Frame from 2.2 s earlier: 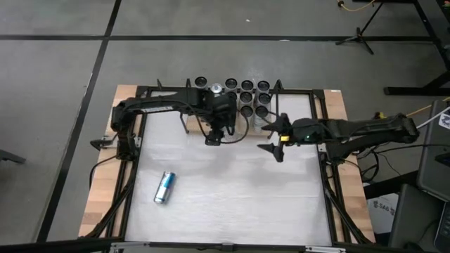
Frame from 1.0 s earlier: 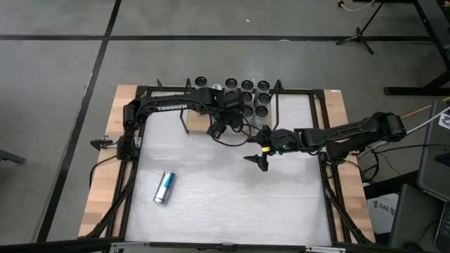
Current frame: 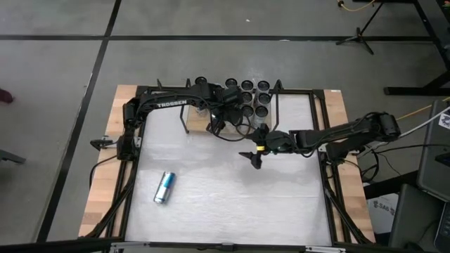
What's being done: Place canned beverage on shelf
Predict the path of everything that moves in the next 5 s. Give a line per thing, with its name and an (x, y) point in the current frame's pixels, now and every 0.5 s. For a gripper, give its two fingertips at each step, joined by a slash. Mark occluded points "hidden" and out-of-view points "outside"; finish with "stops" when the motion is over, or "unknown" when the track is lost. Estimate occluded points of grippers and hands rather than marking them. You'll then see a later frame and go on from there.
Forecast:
robot's right gripper: (239, 153)/(244, 138) (236, 146)/(243, 133) (230, 145)/(238, 131) (227, 143)/(236, 130) (227, 141)/(236, 128) (227, 141)/(236, 128) (226, 141)/(234, 128) (224, 143)/(232, 129) (226, 139)/(235, 126) stops

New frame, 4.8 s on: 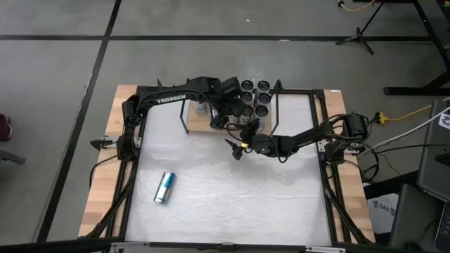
robot's left gripper: (233, 109)/(229, 121) (234, 108)/(229, 121) (235, 107)/(230, 121) (233, 109)/(228, 123) (228, 106)/(225, 121) (226, 124)/(222, 137) (223, 116)/(221, 130) (222, 115)/(221, 129) (205, 131)/(206, 146) (177, 146)/(183, 160) (159, 160)/(171, 168)

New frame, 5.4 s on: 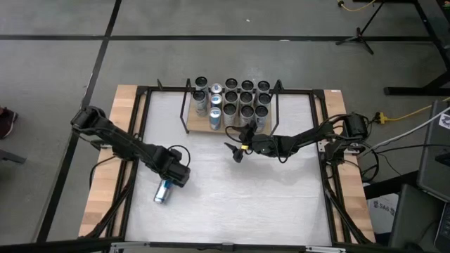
blue and silver can: (165, 188) (164, 188) (187, 184) (206, 156) (216, 145) (222, 142) (224, 140) (224, 140) (224, 142) (224, 143) (225, 145)
robot's left gripper: (166, 172)/(178, 179) (166, 175)/(177, 181) (188, 175)/(194, 179) (209, 141)/(215, 148) (217, 133)/(223, 141) (221, 130)/(227, 138) (223, 127)/(229, 136) (223, 127)/(229, 137) (226, 131)/(231, 142) (227, 131)/(232, 145) (225, 127)/(232, 145)
robot's right gripper: (225, 142)/(232, 129) (224, 143)/(232, 129) (224, 143)/(232, 129) (223, 151)/(228, 136) (221, 155)/(223, 140) (220, 156)/(222, 140) (219, 155)/(221, 140) (220, 152)/(221, 143) (220, 152)/(221, 142) (220, 152)/(221, 143) (222, 155)/(223, 145)

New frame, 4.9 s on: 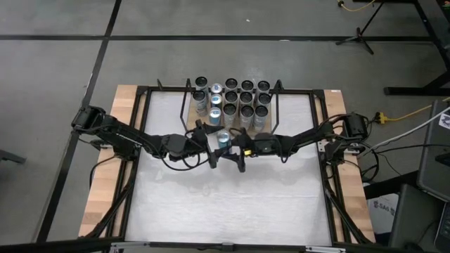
blue and silver can: (224, 144) (226, 151) (229, 157) (230, 161) (230, 161) (229, 160) (229, 158) (228, 157) (225, 152) (213, 136) (200, 121)
robot's left gripper: (225, 128)/(232, 145) (224, 129)/(231, 147) (221, 146)/(226, 162) (223, 147)/(229, 160) (225, 149)/(231, 160) (225, 150)/(230, 159) (225, 151)/(229, 158) (225, 150)/(229, 157) (222, 143)/(224, 151) (204, 126)/(206, 135) (196, 111)/(199, 119)
robot's right gripper: (221, 154)/(222, 144) (228, 164)/(228, 155) (232, 170)/(231, 161) (232, 171)/(231, 162) (232, 171)/(231, 161) (232, 171)/(231, 161) (232, 169)/(231, 160) (232, 171)/(231, 158) (236, 170)/(235, 156) (240, 169)/(240, 155) (240, 169)/(240, 155)

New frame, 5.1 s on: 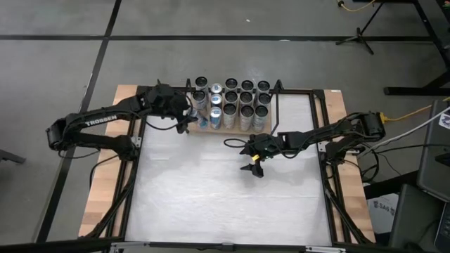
robot's left gripper: (195, 109)/(198, 118) (196, 110)/(198, 118) (196, 110)/(199, 118) (195, 110)/(198, 119) (195, 110)/(198, 119) (196, 109)/(198, 119) (196, 108)/(199, 120) (194, 103)/(198, 115) (180, 97)/(184, 110) (160, 106)/(162, 121) (167, 121)/(166, 132)
robot's right gripper: (240, 169)/(240, 155) (240, 169)/(240, 155) (240, 168)/(240, 154) (240, 168)/(240, 154) (240, 168)/(240, 153) (240, 168)/(240, 154) (240, 168)/(240, 154) (240, 168)/(240, 154) (255, 161)/(253, 145) (296, 142)/(293, 123) (296, 141)/(295, 130)

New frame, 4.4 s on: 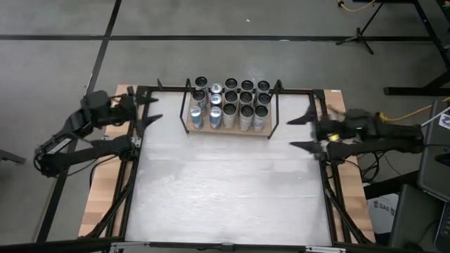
robot's left gripper: (161, 99)/(164, 113) (163, 118)/(163, 131) (174, 124)/(174, 129) (176, 124)/(177, 128) (177, 124)/(177, 128) (177, 125)/(178, 129) (179, 135)/(178, 140) (177, 146)/(176, 150) (179, 140)/(178, 145) stops
robot's right gripper: (286, 144)/(283, 125) (299, 143)/(297, 129) (287, 141)/(287, 139) (285, 141)/(285, 141) (279, 146)/(279, 146) stops

